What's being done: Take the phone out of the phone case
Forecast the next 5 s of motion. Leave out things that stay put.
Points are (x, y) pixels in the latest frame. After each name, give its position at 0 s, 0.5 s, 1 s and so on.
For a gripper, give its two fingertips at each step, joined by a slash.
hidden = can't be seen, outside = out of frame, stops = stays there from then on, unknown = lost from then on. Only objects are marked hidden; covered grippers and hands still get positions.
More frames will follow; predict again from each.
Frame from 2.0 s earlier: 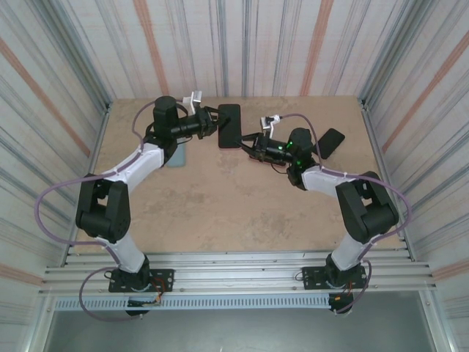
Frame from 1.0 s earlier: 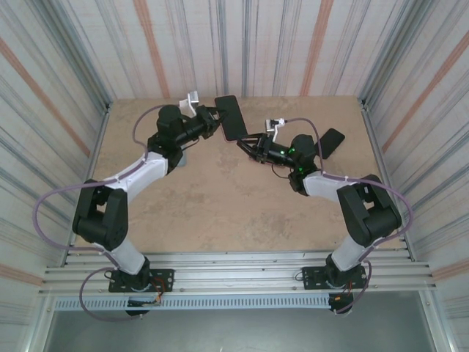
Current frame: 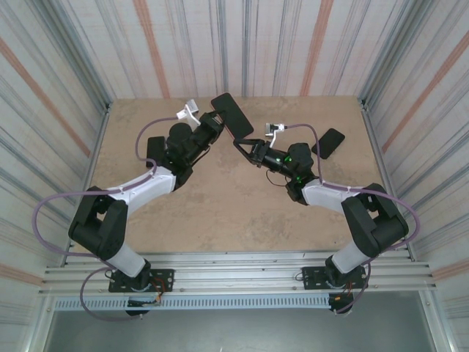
black phone: (232, 116) (232, 113) (234, 116) (238, 116) (239, 115) (241, 120) (242, 123) (241, 125) (240, 124) (243, 120) (245, 120)
pink phone case: (232, 117) (232, 114) (234, 117) (237, 116) (239, 115) (241, 120) (242, 123) (241, 125) (241, 123) (243, 120) (245, 120)
robot's left gripper: (226, 110)/(227, 109) (226, 107)/(226, 106) (228, 110)/(228, 108) (233, 111)/(234, 109) (233, 103)/(233, 103) (241, 110)/(241, 111) (242, 114)/(242, 114) (244, 116)/(244, 117) (243, 115)/(243, 115) (246, 110)/(246, 111) (246, 109)/(247, 109)
robot's right gripper: (235, 141)/(235, 143) (235, 138)/(235, 139) (235, 143)/(235, 143) (241, 147)/(243, 146) (254, 153)/(260, 149) (248, 152)/(249, 145) (244, 155)/(244, 151) (242, 156)/(242, 154) (241, 153)/(241, 151) (241, 151)/(242, 148) (242, 152)/(243, 146)

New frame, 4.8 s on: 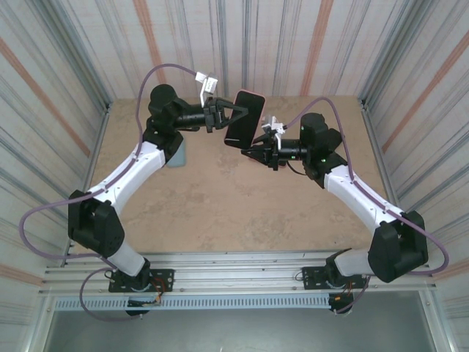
black phone: (245, 120) (243, 119) (238, 116) (238, 114) (239, 113) (239, 113) (236, 114) (235, 114) (235, 122) (242, 118) (246, 116)
pink phone case: (245, 120) (243, 119) (239, 116) (238, 114) (239, 113) (239, 113) (236, 114) (235, 115) (235, 123) (242, 120) (246, 117)
robot's left gripper: (247, 111)/(247, 112) (245, 108)/(245, 108) (234, 106)/(235, 104) (234, 104)/(234, 102) (233, 103)/(233, 102) (234, 103)/(234, 101) (232, 106)/(232, 104) (231, 106)/(231, 105) (233, 118)/(234, 111) (233, 135)/(236, 119) (240, 146)/(242, 133)
robot's right gripper: (241, 152)/(242, 147) (245, 150)/(246, 144) (248, 143)/(249, 136) (248, 139)/(250, 132) (247, 138)/(249, 132) (246, 132)/(247, 128) (245, 126)/(245, 125) (243, 128)/(243, 128) (243, 134)/(243, 135) (247, 131)/(248, 132) (251, 127)/(251, 128)

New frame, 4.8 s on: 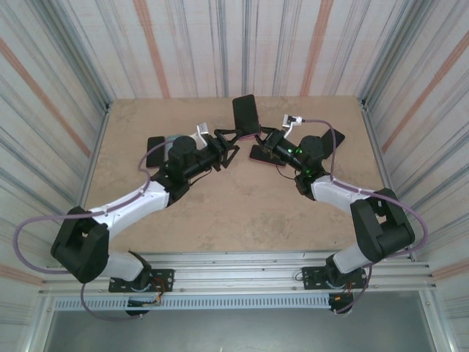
black phone: (246, 116) (245, 117) (245, 115) (245, 115) (244, 116) (244, 115) (243, 114) (244, 114) (238, 118) (216, 130) (206, 137)
pink phone case: (246, 117) (245, 118) (246, 117) (246, 117) (245, 117) (245, 117) (244, 117) (241, 120) (240, 125) (240, 129) (238, 133)
robot's left gripper: (238, 146)/(240, 132) (243, 142)/(244, 131) (246, 141)/(247, 131) (246, 139)/(247, 130) (247, 138)/(247, 129) (245, 134)/(245, 127) (243, 129)/(243, 126) (243, 129)/(243, 127) (240, 127)/(240, 125) (212, 138)/(212, 136) (206, 153)/(206, 151)
robot's right gripper: (251, 127)/(251, 128) (249, 129)/(249, 129) (249, 128)/(249, 128) (249, 127)/(249, 128) (249, 127)/(249, 128) (249, 127)/(249, 128) (247, 128)/(247, 128) (245, 132)/(245, 133) (247, 136)/(247, 137) (245, 140)/(246, 141) (239, 145)/(240, 146)

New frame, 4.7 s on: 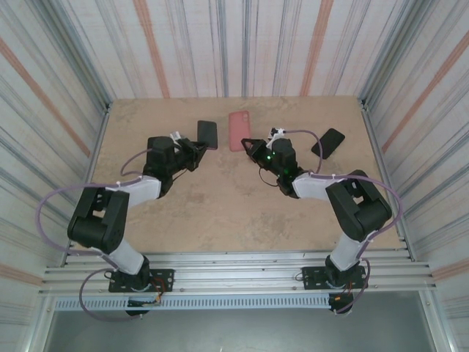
black phone: (207, 135) (205, 138) (203, 141) (201, 143) (200, 146) stops
pink phone case: (240, 131) (237, 134) (233, 137) (230, 140) (227, 141) (224, 142) (221, 146) stops
robot's left gripper: (207, 144)/(208, 143) (204, 154)/(204, 153) (202, 149)/(202, 147) (201, 151)/(201, 148) (198, 162)/(200, 154) (192, 165)/(196, 155) (191, 163)/(195, 150) (188, 156)/(193, 142) (188, 158)/(194, 144) (188, 158)/(194, 145) (193, 154)/(200, 139)
robot's right gripper: (243, 141)/(244, 142) (238, 147)/(239, 148) (236, 147)/(237, 148) (234, 148)/(235, 149) (231, 148)/(231, 149) (227, 150)/(228, 151) (225, 152)/(226, 153) (221, 154)/(225, 157) (220, 153)/(229, 156) (222, 154)/(234, 155) (248, 145)/(267, 139)

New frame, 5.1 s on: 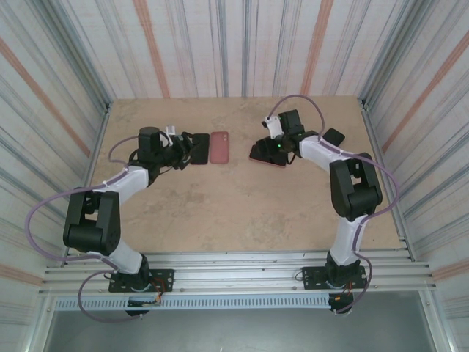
black phone in pink case: (268, 155) (268, 155) (268, 155) (268, 156) (268, 157) (266, 159) (261, 155) (258, 151) (258, 152) (255, 146) (253, 135)
robot's left gripper: (196, 154)/(203, 139) (204, 154)/(212, 140) (206, 153)/(215, 140) (208, 153)/(217, 140) (209, 152)/(219, 139) (215, 154)/(226, 143) (236, 150)/(247, 143) (245, 146)/(252, 143) (250, 144)/(252, 143) (250, 143)/(251, 142) (245, 124)/(246, 123)
robot's right gripper: (255, 149)/(273, 141) (262, 162)/(275, 147) (264, 166)/(274, 149) (268, 165)/(275, 151) (267, 165)/(274, 152) (264, 166)/(274, 154) (257, 163)/(268, 152) (255, 159)/(267, 149) (253, 159)/(265, 150) (254, 159)/(268, 150) (263, 157)/(274, 156)

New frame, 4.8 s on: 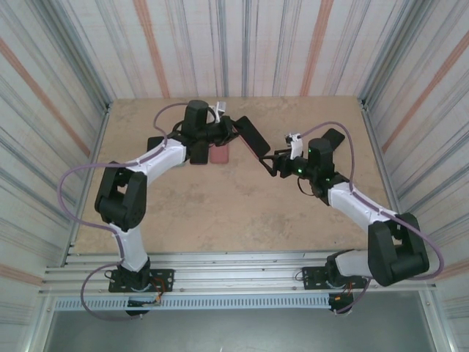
black phone in pink case: (252, 137) (255, 131) (257, 125) (259, 120) (261, 117) (258, 117) (252, 117) (249, 116) (251, 113) (259, 117) (248, 113)
robot's left gripper: (245, 130)/(246, 129) (245, 118)/(246, 117) (249, 114)/(250, 112) (248, 113)/(248, 112) (244, 109)/(244, 107) (247, 111)/(247, 109) (240, 110)/(240, 109) (240, 109)/(240, 108) (239, 107)/(239, 106) (248, 109)/(248, 108) (237, 105)/(238, 104)
robot's right gripper: (260, 159)/(274, 153) (266, 153)/(271, 154) (267, 143)/(268, 145) (266, 140)/(266, 141) (262, 137)/(262, 137) (261, 145)/(263, 145) (262, 141)/(263, 141) (260, 139)/(261, 139) (259, 137)/(260, 137) (259, 143)/(260, 143) (260, 139)/(262, 138)

